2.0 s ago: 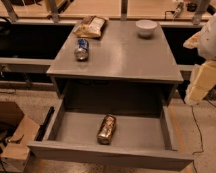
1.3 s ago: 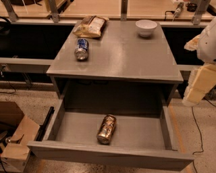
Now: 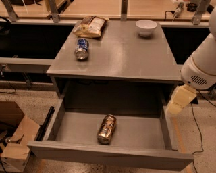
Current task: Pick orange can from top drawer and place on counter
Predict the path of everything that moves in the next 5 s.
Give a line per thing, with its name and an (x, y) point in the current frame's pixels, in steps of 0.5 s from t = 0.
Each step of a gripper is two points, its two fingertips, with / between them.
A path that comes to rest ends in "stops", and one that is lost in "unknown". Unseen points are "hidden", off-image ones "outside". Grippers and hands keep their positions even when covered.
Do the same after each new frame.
robot gripper with yellow fingers: (168, 114)/(173, 98) (155, 120)/(160, 106) (147, 124)/(153, 110) (142, 126)/(148, 113) (130, 122)/(136, 112) (121, 120)/(126, 112) (116, 121)/(122, 114) (105, 124)/(111, 117) (91, 127)/(99, 122) (93, 128)/(105, 124) (94, 130)/(110, 125)

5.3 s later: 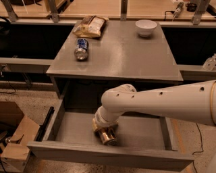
orange can: (106, 132) (105, 132) (104, 132) (106, 129) (115, 118) (124, 108) (127, 99) (129, 91) (130, 83) (132, 65) (135, 46)
robot gripper with yellow fingers: (95, 131)/(113, 127) (94, 130)/(111, 126) (93, 129)/(109, 125) (95, 125)/(109, 120) (102, 113)/(115, 109) (109, 102)/(120, 97) (112, 93)/(122, 88) (113, 85)/(123, 80) (114, 78)/(124, 72) (117, 60)/(127, 54) (120, 42)/(129, 36)

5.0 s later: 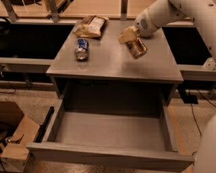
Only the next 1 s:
orange can: (135, 46) (131, 48) (130, 55)
robot gripper with yellow fingers: (120, 42)/(129, 36) (117, 46)/(126, 40) (114, 54)/(124, 48)

